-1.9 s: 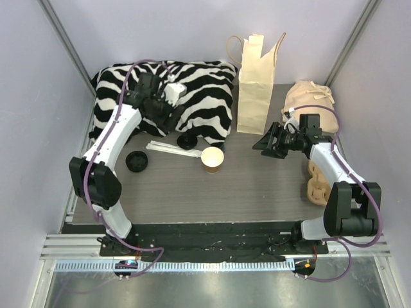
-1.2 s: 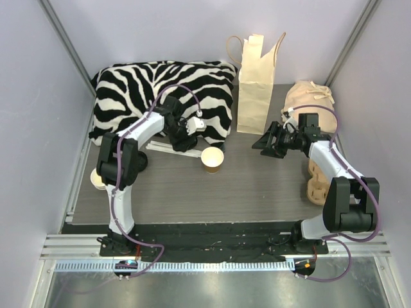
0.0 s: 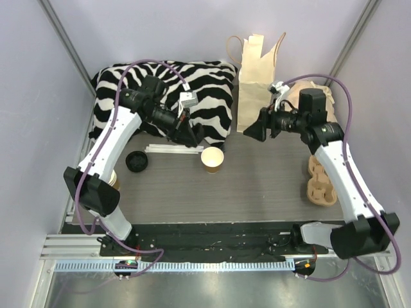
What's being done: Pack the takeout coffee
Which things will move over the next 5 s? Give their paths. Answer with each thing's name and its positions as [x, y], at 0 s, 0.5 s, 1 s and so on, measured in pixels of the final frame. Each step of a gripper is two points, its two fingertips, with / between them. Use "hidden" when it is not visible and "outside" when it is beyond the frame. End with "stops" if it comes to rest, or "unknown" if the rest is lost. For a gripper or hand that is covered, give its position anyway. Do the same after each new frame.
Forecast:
black plastic cup lid: [195, 134] [203, 158] [212, 182] [213, 187] [217, 167] [216, 166] [215, 173] [215, 177] [215, 178] [212, 174] [209, 160]
robot's left gripper: [198, 145]/[198, 145] [211, 188]/[210, 188] [216, 200]/[215, 200] [212, 179]/[208, 185] [178, 135]/[184, 148] [200, 156]/[202, 165] [210, 159]/[211, 165] [213, 163]/[213, 169] [214, 165]/[214, 169] [213, 165]/[213, 165] [202, 147]/[202, 147]
robot's right gripper: [244, 132]/[254, 124] [232, 178]/[233, 147] [221, 196]/[217, 172] [219, 191]/[219, 184] [221, 162]/[223, 160] [215, 169]/[216, 169] [214, 175]/[216, 175] [215, 180]/[216, 179] [214, 180]/[216, 178] [214, 173]/[219, 171] [230, 148]/[236, 150]

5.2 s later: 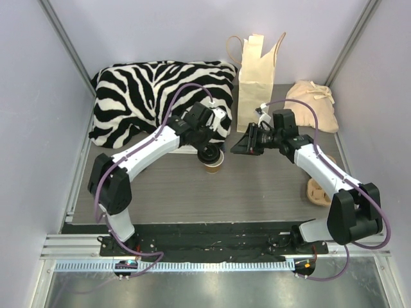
robot's left gripper: [204, 146]/[204, 146] [206, 149]/[206, 149] [207, 149]/[207, 149] [208, 149]/[208, 150] [206, 150]/[206, 150] [204, 152]/[204, 152] [204, 151]/[204, 151] [204, 150]/[204, 151] [198, 147]/[206, 152] [202, 145]/[203, 145] [210, 158]/[210, 158]
robot's right gripper: [232, 150]/[234, 151] [229, 151]/[231, 153] [224, 153]/[225, 154] [219, 156]/[220, 157] [216, 156]/[218, 157] [214, 155]/[215, 156] stops

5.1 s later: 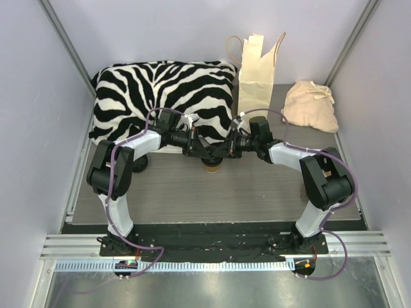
robot's left gripper: [209, 157]/[209, 157] [209, 154]/[209, 154] [210, 139]/[210, 139] [204, 145]/[204, 145] [201, 140]/[201, 140] [207, 140]/[207, 140] [211, 140]/[211, 140] [208, 149]/[208, 149] [207, 139]/[208, 139] [207, 150]/[207, 150] [207, 145]/[208, 144]

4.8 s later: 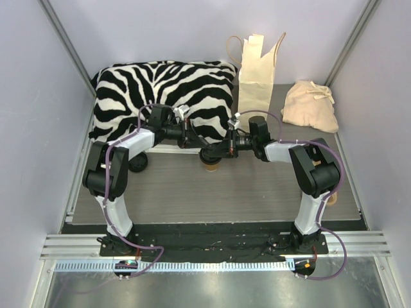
robot's left gripper: [206, 146]/[206, 146] [212, 150]/[212, 149] [212, 151]/[212, 151] [212, 152]/[212, 152] [212, 152]/[212, 152] [212, 152]/[212, 152] [212, 153]/[212, 153] [212, 153]/[212, 152] [212, 153]/[212, 153] [211, 148]/[212, 147] [197, 140]/[201, 140]
robot's right gripper: [211, 155]/[211, 155] [213, 146]/[213, 146] [218, 149]/[218, 149] [214, 140]/[216, 139] [214, 155]/[217, 154] [216, 148]/[219, 147] [215, 149]/[216, 149] [213, 138]/[214, 138] [213, 145]/[214, 144] [215, 146]/[217, 145] [214, 152]/[216, 151]

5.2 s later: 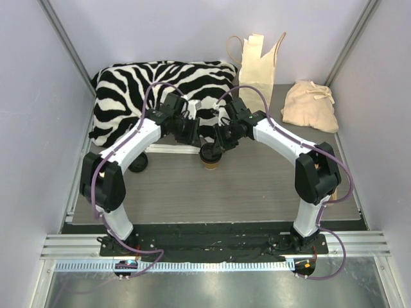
robot's left gripper: [197, 145]/[201, 146] [201, 138]/[203, 139] [202, 148]/[203, 149] [203, 141]/[204, 141] [205, 145]/[205, 145] [204, 144]/[205, 144] [205, 155]/[205, 155] [205, 155]/[205, 155] [209, 150]/[209, 150] [207, 152]/[207, 152] [194, 134]/[204, 137]
robot's right gripper: [214, 153]/[216, 153] [214, 153]/[215, 153] [213, 153]/[215, 153] [213, 153]/[214, 153] [213, 153]/[214, 153] [213, 153]/[214, 153] [213, 153]/[214, 153] [212, 153]/[213, 153] [212, 153]/[213, 153] [211, 153]/[212, 153] [209, 146]/[214, 146]

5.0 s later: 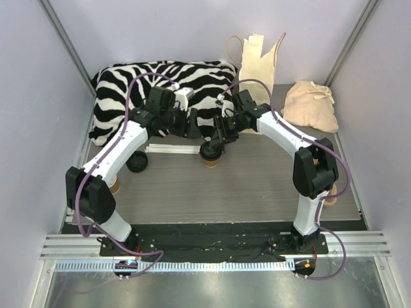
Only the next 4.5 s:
black plastic cup lid: [211, 151] [209, 151] [207, 152] [206, 152] [206, 152] [207, 154] [206, 157] [204, 160] [189, 166] [188, 165]
brown paper coffee cup: [211, 155] [209, 156] [207, 156] [206, 156] [206, 156] [207, 158] [206, 161] [204, 163] [190, 170] [189, 168]
robot's left gripper: [191, 133]/[202, 136] [179, 136]/[191, 138] [175, 135]/[192, 137] [171, 136]/[187, 140] [186, 129]/[193, 131] [194, 139]/[200, 139] [191, 153]/[196, 154] [181, 159]/[190, 159] [174, 172]/[184, 164] [180, 155]/[186, 143]
robot's right gripper: [211, 146]/[216, 145] [214, 148]/[220, 148] [210, 148]/[217, 149] [225, 140]/[232, 140] [227, 159]/[230, 159] [219, 161]/[221, 161] [217, 155]/[219, 155] [213, 159]/[215, 159] [202, 173]/[204, 173] [210, 169]/[212, 169]

